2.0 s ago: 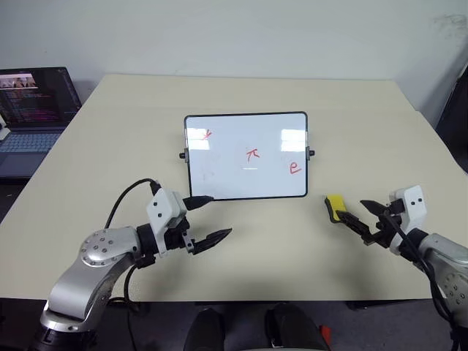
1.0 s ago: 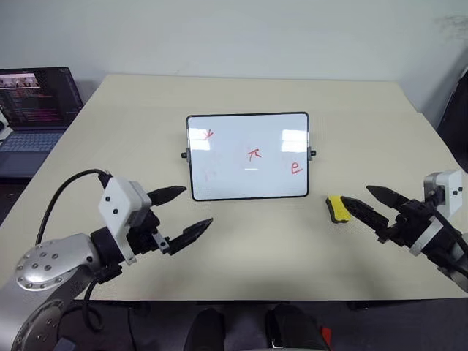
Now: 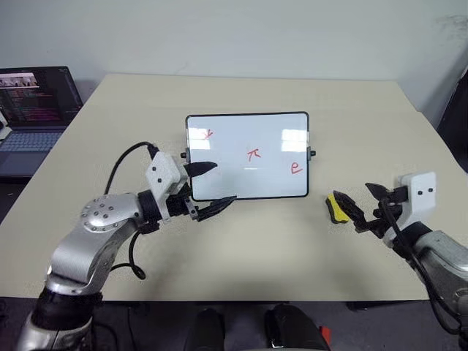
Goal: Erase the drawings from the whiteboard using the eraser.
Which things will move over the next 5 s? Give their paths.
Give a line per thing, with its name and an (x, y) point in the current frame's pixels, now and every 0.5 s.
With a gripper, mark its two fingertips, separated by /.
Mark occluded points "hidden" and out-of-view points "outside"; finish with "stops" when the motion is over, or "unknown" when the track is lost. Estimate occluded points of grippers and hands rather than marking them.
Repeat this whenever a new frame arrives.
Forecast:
yellow and black eraser: (337, 208) (337, 208) (337, 208) (338, 207) (341, 205) (318, 202) (275, 168) (235, 142) (216, 131) (215, 130) (210, 141)
left gripper: (218, 165)/(237, 196) (234, 169)/(247, 203) (241, 176)/(251, 211) (238, 182)/(249, 217) (233, 192)/(245, 224) (222, 173)/(238, 202) (187, 171)/(210, 198) (164, 165)/(189, 190) (165, 158)/(190, 184) (169, 162)/(192, 188) (170, 165)/(194, 191)
right gripper: (333, 191)/(365, 184) (325, 197)/(357, 193) (323, 199)/(350, 196) (325, 199)/(348, 196) (328, 197)/(347, 195) (303, 198)/(321, 193) (258, 167)/(276, 159) (222, 144)/(237, 134) (205, 134)/(219, 123) (205, 134)/(219, 123) (200, 146)/(211, 132)

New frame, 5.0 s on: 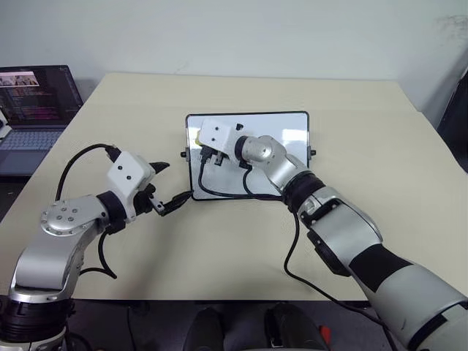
yellow and black eraser: (210, 141) (211, 141) (214, 143) (217, 140) (216, 152) (215, 152) (211, 138) (230, 146) (249, 154) (263, 146) (262, 159)
left gripper: (170, 165)/(194, 191) (172, 164)/(195, 190) (175, 162)/(198, 189) (177, 162)/(200, 189) (177, 162)/(200, 189) (177, 164)/(199, 190) (177, 169)/(199, 195) (184, 170)/(205, 197) (192, 170)/(211, 200) (203, 170)/(218, 202) (203, 168)/(217, 198)
right gripper: (200, 146)/(211, 132) (202, 146)/(213, 132) (204, 147)/(216, 135) (207, 144)/(220, 132) (204, 155)/(217, 143) (204, 156)/(216, 143) (200, 143)/(212, 129) (218, 151)/(231, 137) (235, 159)/(250, 144) (251, 146)/(267, 136) (252, 163)/(265, 151)

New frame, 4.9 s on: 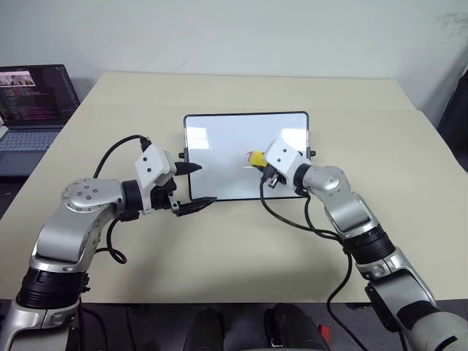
yellow and black eraser: (261, 161) (265, 154) (267, 146) (261, 159) (255, 171) (259, 173) (263, 155) (291, 164) (298, 186) (299, 168) (301, 166)
left gripper: (203, 167)/(217, 198) (203, 169)/(217, 200) (201, 174)/(216, 204) (200, 175)/(215, 205) (200, 176)/(214, 206) (200, 176)/(215, 206) (201, 177)/(216, 208) (217, 178)/(229, 210) (227, 180)/(237, 213) stops
right gripper: (251, 165)/(264, 153) (255, 156)/(268, 146) (255, 148)/(271, 137) (250, 162)/(264, 150) (245, 175)/(257, 162) (249, 176)/(262, 164) (253, 158)/(266, 147) (277, 165)/(294, 155) (284, 186)/(301, 176) (288, 169)/(304, 159) (291, 168)/(306, 157)

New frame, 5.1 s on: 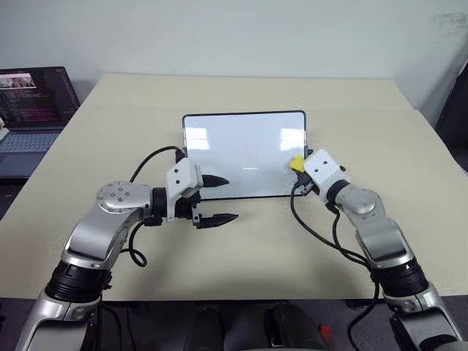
yellow and black eraser: (301, 167) (303, 183) (298, 159) (296, 169) (304, 160) (298, 158) (284, 154) (292, 165) (314, 174) (350, 199) (345, 204)
left gripper: (230, 182)/(239, 216) (230, 186)/(240, 218) (230, 188)/(241, 221) (230, 190)/(242, 222) (227, 191)/(239, 223) (227, 191)/(238, 224) (228, 192)/(238, 224) (232, 190)/(242, 223) (239, 189)/(248, 224) (280, 189)/(283, 227) (279, 187)/(284, 224)
right gripper: (291, 169)/(306, 158) (292, 185)/(306, 175) (288, 162)/(302, 150) (287, 172)/(299, 160) (295, 164)/(306, 151) (289, 162)/(301, 149) (275, 158)/(287, 145) (281, 167)/(295, 155) (301, 175)/(318, 165) (338, 192)/(358, 192) (329, 197)/(353, 193)

